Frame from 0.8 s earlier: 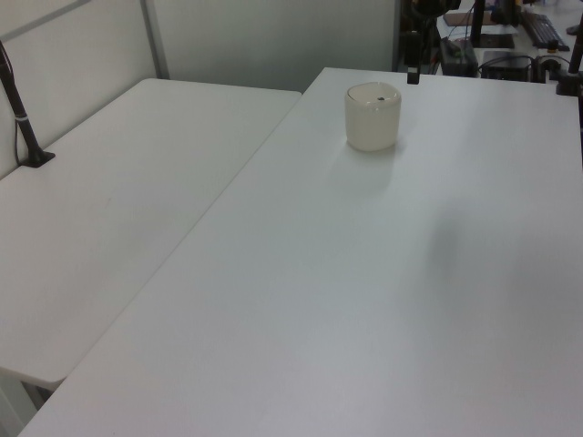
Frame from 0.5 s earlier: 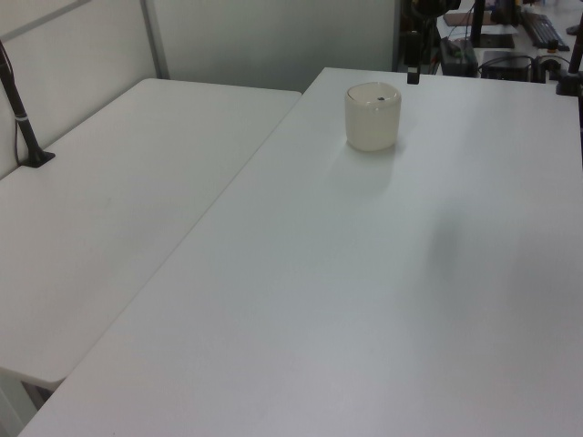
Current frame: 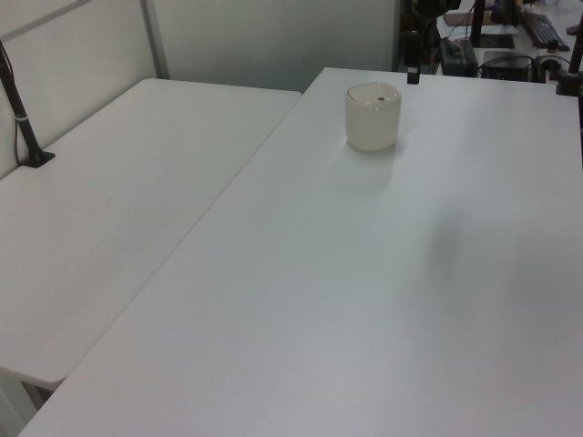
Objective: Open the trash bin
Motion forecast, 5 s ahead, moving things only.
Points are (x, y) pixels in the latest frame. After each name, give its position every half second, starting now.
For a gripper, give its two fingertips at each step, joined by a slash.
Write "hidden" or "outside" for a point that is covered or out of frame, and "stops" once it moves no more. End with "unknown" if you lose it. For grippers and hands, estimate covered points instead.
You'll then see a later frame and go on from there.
small cream trash bin: (373, 117) (373, 117) (373, 117) (373, 117) (373, 117) (373, 117) (372, 116) (371, 113) (371, 103) stops
gripper: (424, 65)/(413, 83) (421, 76)/(416, 84) (419, 79)/(418, 79) (402, 72)/(402, 72) (384, 75)/(384, 75) (385, 90)/(385, 90) (385, 95)/(384, 96) (385, 82)/(385, 82) (399, 86)/(399, 86) (422, 82)/(420, 86) (428, 72)/(418, 90)

